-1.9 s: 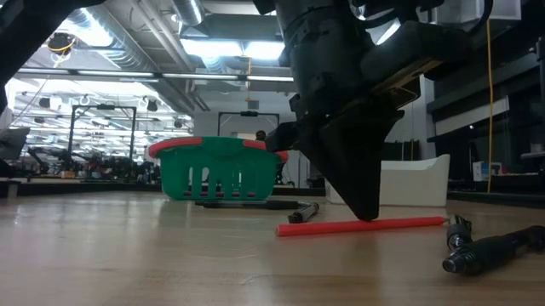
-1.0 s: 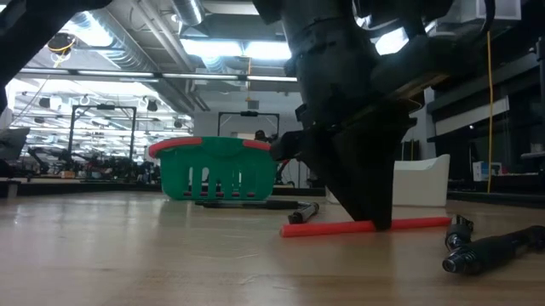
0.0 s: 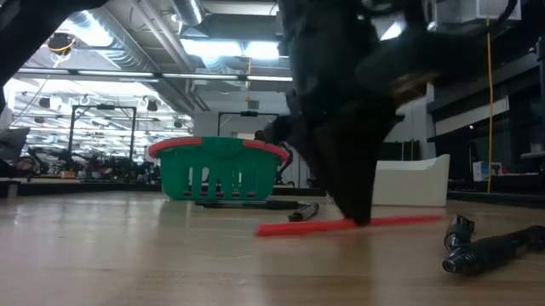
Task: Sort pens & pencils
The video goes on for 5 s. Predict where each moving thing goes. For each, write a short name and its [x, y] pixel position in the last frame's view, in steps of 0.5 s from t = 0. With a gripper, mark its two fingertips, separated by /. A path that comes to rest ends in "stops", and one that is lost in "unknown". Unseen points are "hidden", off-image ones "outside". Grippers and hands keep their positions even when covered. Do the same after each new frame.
red pencil: [351, 224] [339, 222] [327, 220] [316, 219] [307, 218] [306, 218] [303, 218] [303, 218] [305, 217] [306, 217] [314, 206]
black pen: [304, 212] [302, 212] [300, 211] [297, 211] [295, 211] [294, 211] [294, 210] [292, 210] [288, 210] stops
robot's left gripper: [359, 220]/[360, 220] [363, 199]/[363, 199] [365, 196]/[365, 196] [336, 195]/[336, 195] [320, 194]/[327, 196] [324, 193]/[332, 195] [317, 210]/[325, 212] [318, 211]/[326, 212] [313, 234]/[321, 236] [323, 226]/[326, 226] [328, 222]/[331, 223]

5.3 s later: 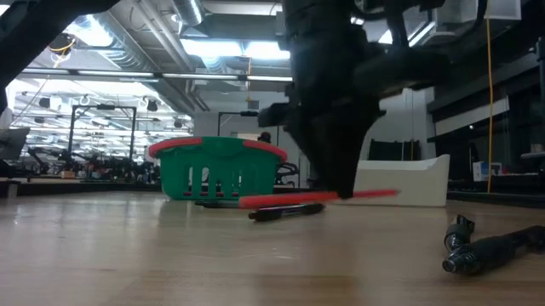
red pencil: [320, 197] [301, 168] [282, 139] [263, 110] [240, 117] [217, 124] [214, 130] [224, 143] [218, 180] [219, 189] [220, 193]
robot's left gripper: [340, 199]/[343, 199] [308, 175]/[310, 176] [275, 147]/[277, 148] [274, 113]/[275, 113] [270, 103]/[271, 103] [218, 113]/[218, 114] [223, 133]/[223, 134] [235, 140]/[236, 140] [220, 157]/[221, 157] [220, 159]/[222, 161] [218, 135]/[220, 137]

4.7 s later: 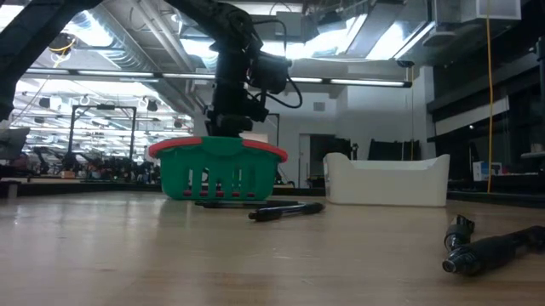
robot's left gripper: [217, 159]/[219, 161] [216, 94]/[218, 94] outside [121, 56]/[119, 56] [122, 86]/[121, 87] [135, 87]/[134, 88] [134, 93]/[133, 95] [108, 86]/[106, 88] [104, 79]/[103, 81] [103, 79]/[102, 80] [100, 77]/[98, 79]
robot's right gripper: outside outside [336, 2]/[336, 3] [354, 111]/[353, 112] [329, 127]/[325, 130] [348, 171]/[330, 174] [318, 179]/[300, 179] [307, 195]/[289, 194] [296, 198]/[279, 196] [295, 200]/[278, 199] [296, 216]/[281, 214]

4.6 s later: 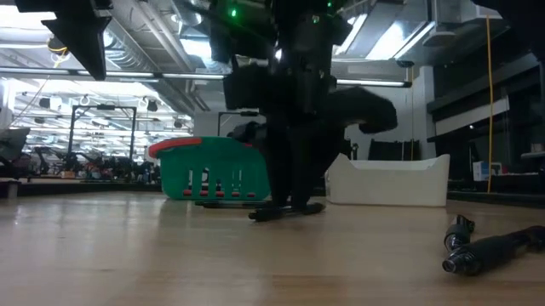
black pen: [287, 212] [295, 211] [302, 210] [305, 210] [301, 210] [303, 210] [310, 200] [320, 174] [331, 147] [346, 136] [365, 134]
robot's left gripper: [102, 78]/[100, 80] [100, 77]/[98, 79] [99, 77]/[97, 78] [99, 77]/[98, 78] [91, 72]/[89, 74] [91, 72]/[89, 73] [91, 72]/[89, 73] [91, 72]/[89, 73] [91, 72]/[89, 73] [87, 70]/[85, 71] [81, 67]/[78, 69]
robot's right gripper: [297, 209]/[280, 208] [294, 216]/[281, 215] [291, 216]/[288, 215] [304, 184]/[304, 184] [306, 179]/[297, 179] [315, 212]/[302, 209] [312, 219]/[308, 219] [318, 213]/[316, 213] [331, 166]/[329, 166] [337, 122]/[335, 122] [356, 131]/[355, 130]

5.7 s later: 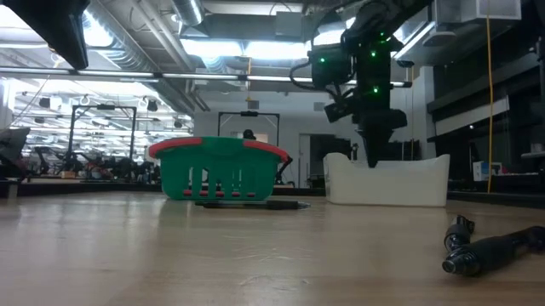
black pen: [253, 205] [253, 205] [253, 205] [253, 205] [253, 205] [253, 205] [253, 205] [252, 205] [250, 204] [258, 206] [289, 202]
robot's right gripper: [372, 167]/[372, 167] [367, 159]/[366, 158] [335, 122]/[333, 125] [309, 167]/[306, 172] [273, 167]/[269, 175] [276, 193]/[273, 198] [275, 195]/[272, 197] [278, 217]/[276, 219] [277, 220]/[277, 220] [281, 212]/[280, 212] [315, 200]/[314, 200]

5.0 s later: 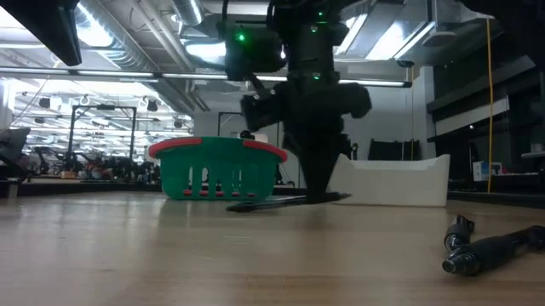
black pen: [289, 202] [301, 160] [335, 197] [337, 201] [337, 201] [337, 201] [337, 201] [337, 201] [329, 202] [316, 202] [316, 202]
robot's right gripper: [315, 200]/[314, 200] [323, 161]/[323, 161] [361, 104]/[361, 104] [334, 100]/[333, 101] [317, 169]/[316, 168] [312, 187]/[312, 186] [307, 188]/[307, 188] [305, 194]/[306, 194] [306, 207]/[308, 207] [299, 197]/[301, 198] [332, 189]/[328, 191]

